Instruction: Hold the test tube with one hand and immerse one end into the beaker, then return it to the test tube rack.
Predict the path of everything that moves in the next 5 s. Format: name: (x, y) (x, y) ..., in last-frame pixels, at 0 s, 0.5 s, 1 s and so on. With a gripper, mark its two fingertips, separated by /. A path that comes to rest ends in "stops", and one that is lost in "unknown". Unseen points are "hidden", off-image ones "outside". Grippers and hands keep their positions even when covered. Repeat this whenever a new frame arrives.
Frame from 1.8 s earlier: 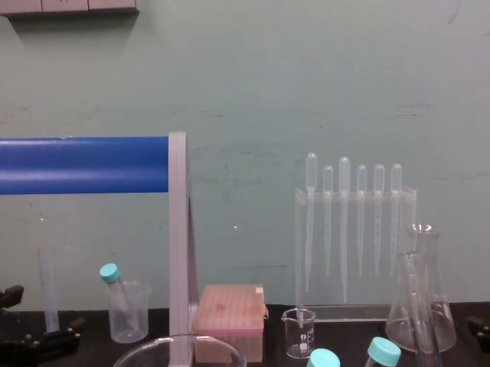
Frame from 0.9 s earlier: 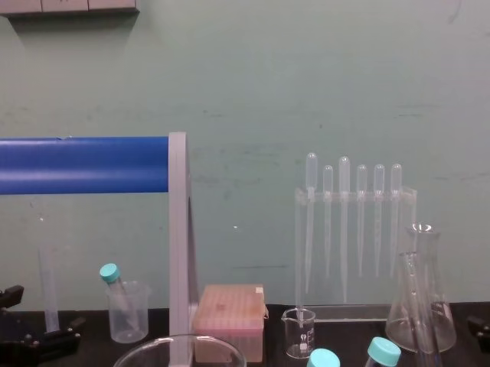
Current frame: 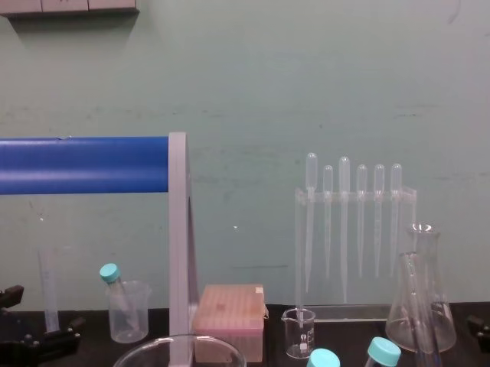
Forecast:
glass test tube with liquid: (426, 353) (426, 353) (426, 353) (426, 353) (426, 353) (427, 353) (427, 353) (427, 353) (432, 351) (433, 341) (433, 304)
right gripper: (470, 323)/(488, 298) (474, 253)/(488, 231) (436, 191)/(469, 169) (396, 253)/(423, 223) (386, 279)/(417, 248) (379, 298)/(410, 269) (380, 296)/(405, 270) (381, 293)/(400, 272) (388, 288)/(398, 276) (390, 276)/(398, 267) (393, 232)/(401, 227)

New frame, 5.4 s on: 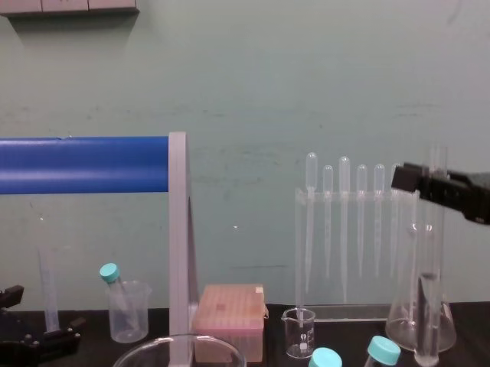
glass test tube with liquid: (432, 256) (418, 247) (418, 246) (418, 246) (372, 214) (313, 199) (254, 191) (211, 205) (188, 237) (180, 269) (177, 295)
right gripper: (397, 177)/(405, 174) (385, 174)/(395, 170) (385, 173)/(395, 169) (385, 172)/(395, 168) (342, 137)/(350, 133) (281, 116)/(288, 112) (219, 101)/(225, 96) (172, 110)/(178, 106) (146, 142)/(151, 138) (135, 181)/(140, 176) (130, 213)/(136, 206)

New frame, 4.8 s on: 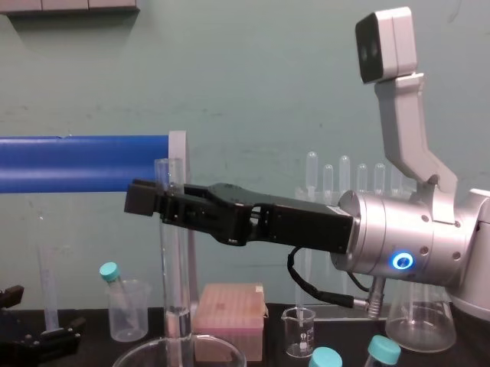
glass test tube with liquid: (177, 284) (178, 309) (180, 321) stops
right gripper: (129, 199)/(136, 193) (131, 230)/(137, 222) (133, 245)/(138, 237) stops

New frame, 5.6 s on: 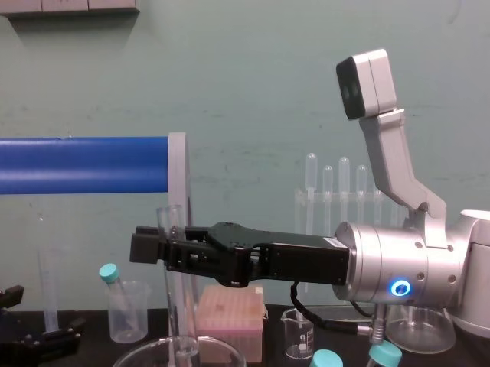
glass test tube with liquid: (181, 323) (181, 323) (181, 323) (181, 323) (181, 323) (181, 323) (181, 323) (182, 318) (183, 304) (198, 216) (244, 151)
right gripper: (134, 248)/(139, 240) (134, 248)/(139, 240) (134, 248)/(139, 240) (134, 248)/(139, 240) (134, 248)/(139, 240) (134, 248)/(139, 240) (134, 248)/(139, 240) (134, 241)/(139, 233) (135, 222)/(139, 215) (159, 130)/(163, 125) (212, 66)/(216, 63)

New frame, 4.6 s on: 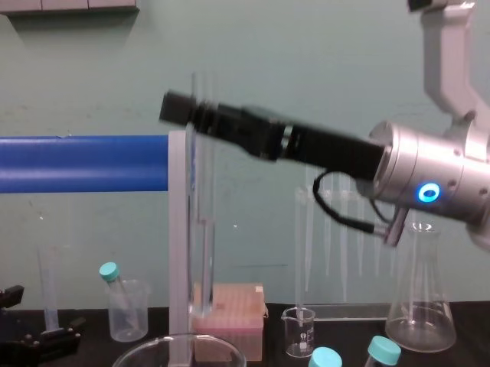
glass test tube with liquid: (202, 194) (254, 141) (330, 148) (393, 151) (429, 165) (451, 190) (455, 218) (448, 249) (440, 280) (434, 304) (430, 324)
right gripper: (165, 108)/(169, 103) (224, 56)/(228, 53) (300, 65)/(305, 63) (363, 66)/(368, 63) (397, 77)/(402, 75) (416, 100)/(422, 98) (418, 129)/(423, 126) (407, 162)/(413, 159) (395, 195)/(401, 192) (388, 223)/(395, 220) (382, 250)/(388, 245)

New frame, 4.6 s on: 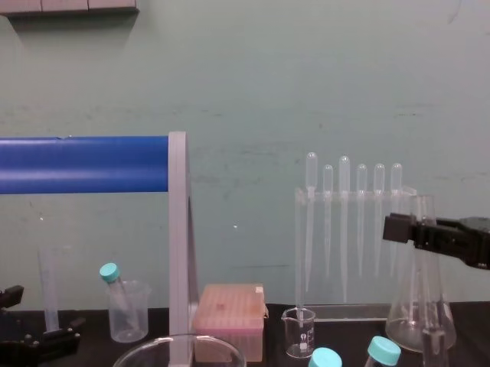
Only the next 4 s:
glass test tube with liquid: (433, 309) (429, 328) (429, 334) (429, 339) (427, 346) (425, 352) stops
right gripper: (387, 228)/(394, 225) (381, 255)/(387, 250) (381, 263)/(386, 257) (381, 270)/(385, 264) (381, 250)/(392, 239) (382, 230)/(400, 214) outside outside outside

